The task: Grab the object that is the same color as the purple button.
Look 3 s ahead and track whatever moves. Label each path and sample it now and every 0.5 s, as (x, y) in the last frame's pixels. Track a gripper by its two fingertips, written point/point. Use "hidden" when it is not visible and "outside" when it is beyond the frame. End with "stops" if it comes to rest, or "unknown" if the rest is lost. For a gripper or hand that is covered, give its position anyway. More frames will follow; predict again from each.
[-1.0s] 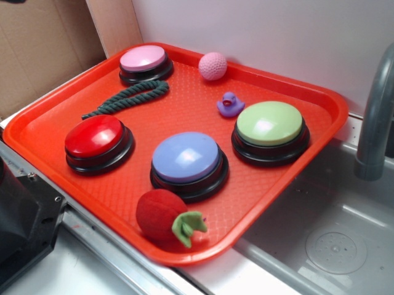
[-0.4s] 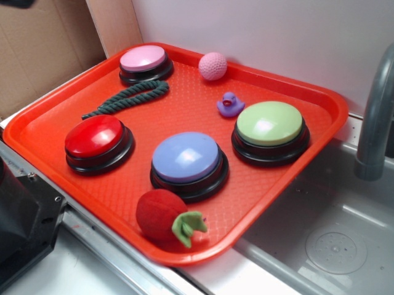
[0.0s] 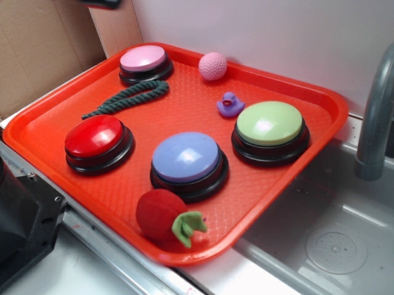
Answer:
purple rubber duck: (231, 106) (231, 106) (231, 106) (231, 106) (231, 106) (225, 106) (158, 60)
robot's right gripper: outside/(97, 8) (149, 37)/(207, 42) (173, 61)/(227, 59) (191, 88)/(240, 86) (213, 106)/(261, 105) (221, 114)/(256, 113) (167, 77)/(202, 82)

